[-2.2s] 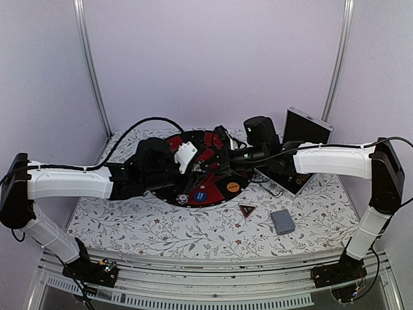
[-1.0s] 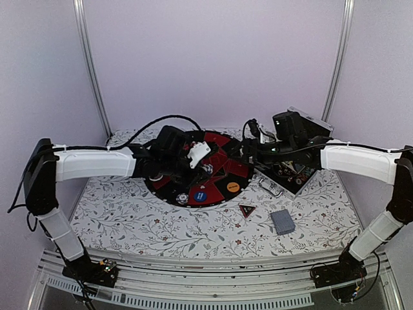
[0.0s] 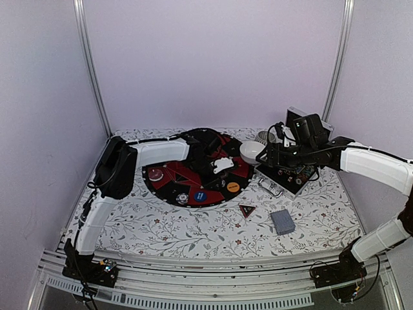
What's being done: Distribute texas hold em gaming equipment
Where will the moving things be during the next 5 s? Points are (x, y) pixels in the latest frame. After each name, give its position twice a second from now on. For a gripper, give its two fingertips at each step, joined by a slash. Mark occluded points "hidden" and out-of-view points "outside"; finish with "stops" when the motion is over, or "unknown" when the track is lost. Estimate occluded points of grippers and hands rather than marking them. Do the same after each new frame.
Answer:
left gripper: (217, 187)/(224, 182) (216, 188)/(225, 182) (209, 183)/(217, 177) (202, 177)/(207, 172) (207, 183)/(212, 178) (209, 184)/(214, 180) (211, 185)/(215, 181) (200, 173)/(205, 169) (177, 167)/(182, 160) (162, 164)/(167, 155) (163, 163)/(168, 154)
right gripper: (257, 161)/(259, 154) (257, 161)/(259, 154) (257, 161)/(259, 154) (258, 161)/(260, 154) (258, 160)/(260, 153) (259, 160)/(261, 153) (260, 160)/(262, 153) (280, 161)/(280, 151) (296, 171)/(288, 163) (303, 178)/(291, 173) (301, 179)/(291, 175)

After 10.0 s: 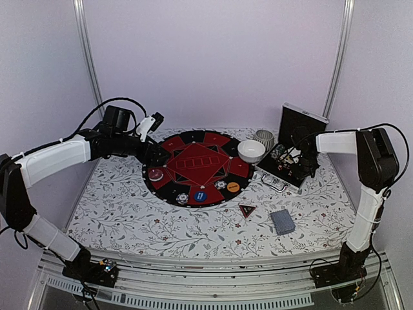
red and black poker chip stack: hidden (301, 167) (281, 159) (228, 170) (201, 186) (197, 187) (197, 186) stops
left gripper: (164, 164)/(170, 154) (164, 165)/(170, 155) (172, 172)/(175, 154) (190, 192)/(189, 160) (198, 202)/(201, 173) (202, 195)/(204, 175) (202, 195)/(204, 177) (200, 196)/(201, 179) (197, 197)/(199, 181) (197, 196)/(199, 181) (198, 193)/(199, 179)
right gripper: (303, 179)/(295, 175) (304, 170)/(296, 167) (284, 162)/(278, 158) (229, 174)/(226, 168) (201, 190)/(198, 183) (198, 190)/(195, 184) (198, 190)/(195, 184) (196, 191)/(193, 184) stops

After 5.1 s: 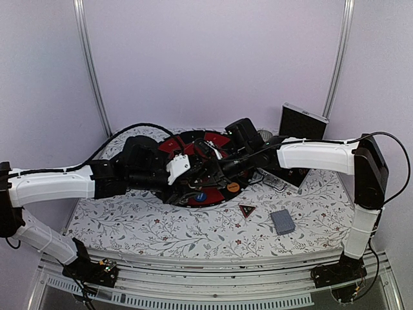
red and black poker chip stack: (194, 185) (194, 185) (194, 185) (194, 184) (191, 182) (184, 178) (184, 172) (202, 170) (222, 183) hidden hidden
left gripper: (198, 192)/(199, 178) (200, 194)/(200, 179) (201, 192)/(201, 179) (200, 191)/(200, 179) (195, 189)/(196, 178) (186, 186)/(189, 176) (185, 181)/(189, 172) (202, 178)/(207, 170) (221, 190)/(227, 183) (224, 193)/(229, 186) (226, 195)/(231, 189)
right gripper: (195, 188)/(192, 181) (195, 188)/(192, 181) (195, 188)/(192, 181) (196, 188)/(192, 180) (197, 183)/(193, 172) (206, 171)/(203, 162) (224, 161)/(222, 154) (244, 167)/(243, 160) (255, 184)/(255, 178) (258, 188)/(258, 182) (260, 190)/(260, 185)

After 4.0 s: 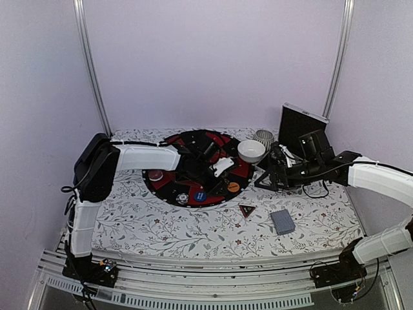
red and black poker chip stack: (223, 183) hidden hidden hidden hidden hidden hidden (228, 191) (228, 191) (227, 191) hidden
left gripper: (222, 191)/(228, 183) (224, 193)/(230, 186) (226, 195)/(231, 189) (227, 196)/(232, 191) (227, 196)/(232, 190) (226, 197)/(233, 189) (222, 196)/(229, 186) (199, 183)/(207, 171) (161, 167)/(170, 152) (158, 175)/(168, 156) (158, 177)/(168, 156)
right gripper: (256, 185)/(256, 180) (258, 188)/(258, 182) (261, 190)/(261, 185) (262, 192)/(262, 187) (262, 191)/(262, 186) (261, 191)/(261, 185) (258, 185)/(258, 179) (244, 182)/(241, 175) (223, 193)/(213, 185) (220, 197)/(210, 189) (222, 198)/(212, 191)

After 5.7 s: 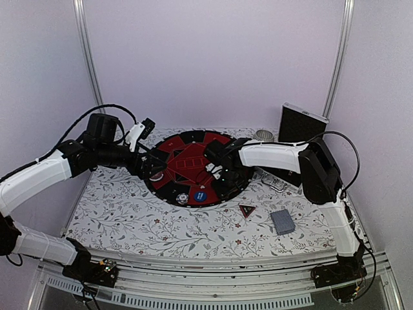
left gripper: (158, 177)/(168, 157) (158, 177)/(168, 157) (154, 179)/(164, 161) (142, 165)/(153, 146) (138, 151)/(147, 133) (134, 152)/(143, 134) (135, 153)/(143, 135) (136, 154)/(144, 136) stops
right gripper: (226, 198)/(217, 194) (228, 197)/(214, 193) (221, 180)/(210, 174) (250, 151)/(243, 143) (274, 150)/(269, 141) (277, 159)/(270, 151) (281, 172)/(270, 168) (294, 202)/(271, 206) (298, 220)/(270, 228) (298, 224)/(274, 231) (296, 224)/(277, 231)

